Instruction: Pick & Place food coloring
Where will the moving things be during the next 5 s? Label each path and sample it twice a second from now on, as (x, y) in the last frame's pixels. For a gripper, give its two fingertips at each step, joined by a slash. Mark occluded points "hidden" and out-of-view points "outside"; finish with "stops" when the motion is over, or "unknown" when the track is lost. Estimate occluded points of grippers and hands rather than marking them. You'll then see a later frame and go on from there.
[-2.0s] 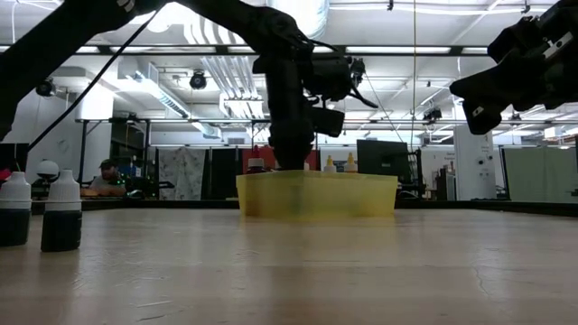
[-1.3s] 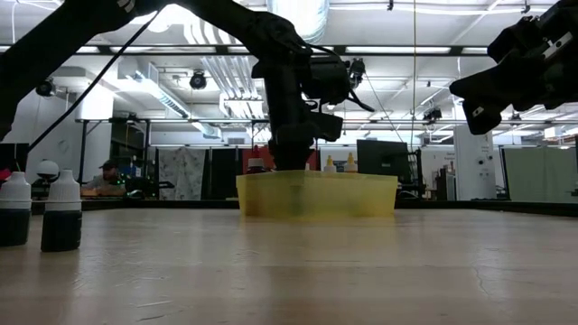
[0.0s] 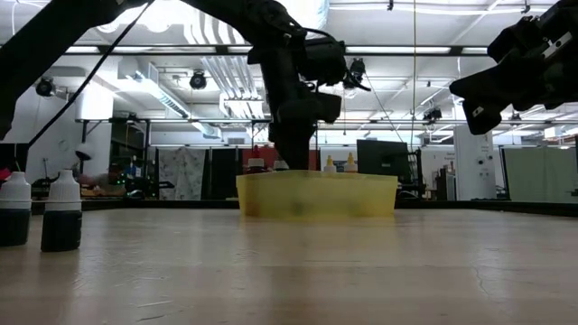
robot's left gripper: (301, 174)/(303, 173) (301, 130)/(304, 126) (274, 101)/(272, 95) (234, 66)/(225, 57) (144, 63)/(122, 51) (104, 81)/(74, 73) (87, 115)/(52, 112) (48, 137)/(10, 137) (50, 137)/(13, 138) (43, 155)/(8, 157) (37, 165)/(4, 167)

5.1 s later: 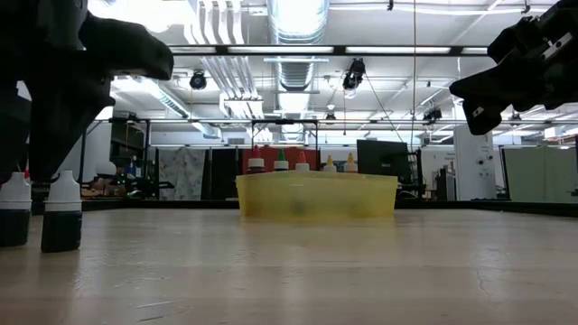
small dark bottle with white cap: (14, 210) (14, 210) (14, 210) (14, 210) (36, 197) (141, 133) (227, 88) (266, 84) (281, 96) (297, 114) (298, 151)
robot's left gripper: (35, 172)/(2, 174) (33, 175)/(1, 177) (26, 198)/outside (26, 199)/outside (22, 199)/(8, 200) (113, 140)/(100, 141) (241, 71)/(235, 70) (265, 77)/(261, 77) (278, 88)/(274, 88) (302, 106)/(300, 106) (300, 140)/(298, 140)

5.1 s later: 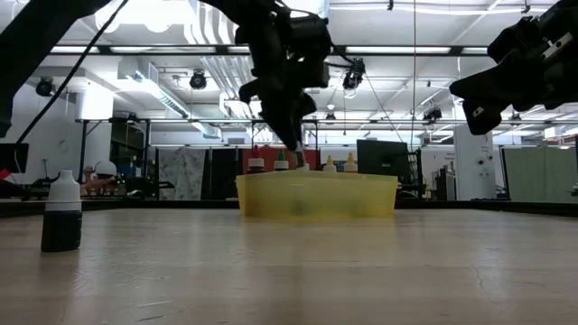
small dark bottle with white cap: (298, 158) (294, 167) (292, 176) (294, 186) (296, 190) (297, 191) (299, 193) (301, 196) (303, 201) stops
robot's left gripper: (296, 147)/(294, 147) (282, 160)/(279, 160) (286, 170)/(283, 170) (285, 182)/(282, 182) (291, 181)/(288, 182) (290, 181)/(288, 182) (293, 181)/(290, 181) (294, 180)/(291, 181) (289, 189)/(286, 189) stops

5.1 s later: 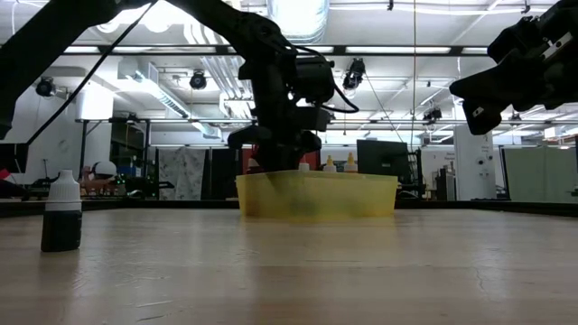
robot's left gripper: (289, 190)/(286, 191) (292, 190)/(285, 191) (292, 182)/(285, 183) (294, 159)/(287, 159) (289, 120)/(280, 117) (247, 80)/(232, 73) (138, 48)/(106, 37) (79, 92)/(37, 86) (91, 120)/(48, 119) (125, 137)/(89, 131) (106, 141)/(109, 129)

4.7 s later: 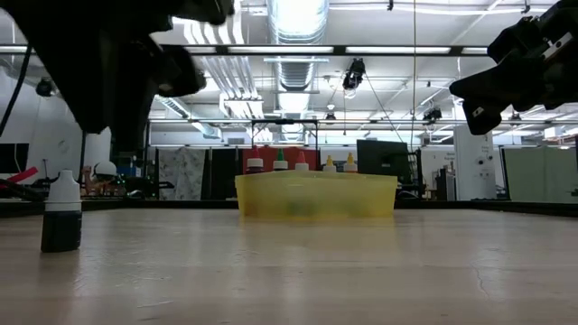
small dark bottle with white cap: (62, 212) (62, 212) (62, 212) (62, 212) (62, 212) (62, 212) (62, 212) (99, 195) (144, 174) (223, 143) (271, 128)
robot's left gripper: (126, 140)/(105, 130) (88, 146)/(91, 137) (41, 166)/(35, 157) (73, 164)/(71, 144) (68, 195)/(63, 181) (65, 210)/(60, 199) (69, 210)/(66, 203) (67, 207)/(64, 204) (120, 188)/(118, 184) (235, 136)/(236, 133) (273, 124)/(276, 121)

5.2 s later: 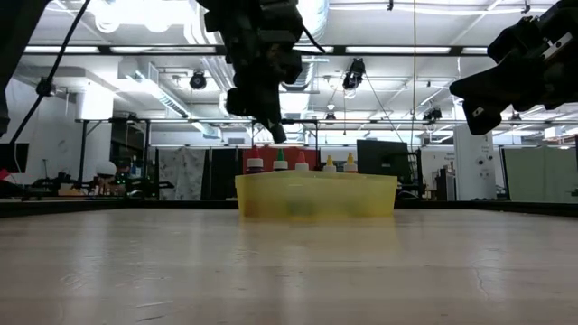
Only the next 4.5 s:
small dark bottle with white cap: (275, 127) (281, 133) (315, 135) (322, 160) (316, 170) (321, 171) (327, 167) (324, 183) (318, 196) (313, 201)
robot's left gripper: (274, 124)/(276, 121) (281, 130)/(282, 127) (313, 131)/(314, 129) (320, 155)/(320, 153) (315, 167)/(316, 167) (318, 166)/(319, 165) (327, 160)/(328, 159) (323, 177)/(324, 177) (319, 189)/(320, 189) (317, 191)/(318, 190)

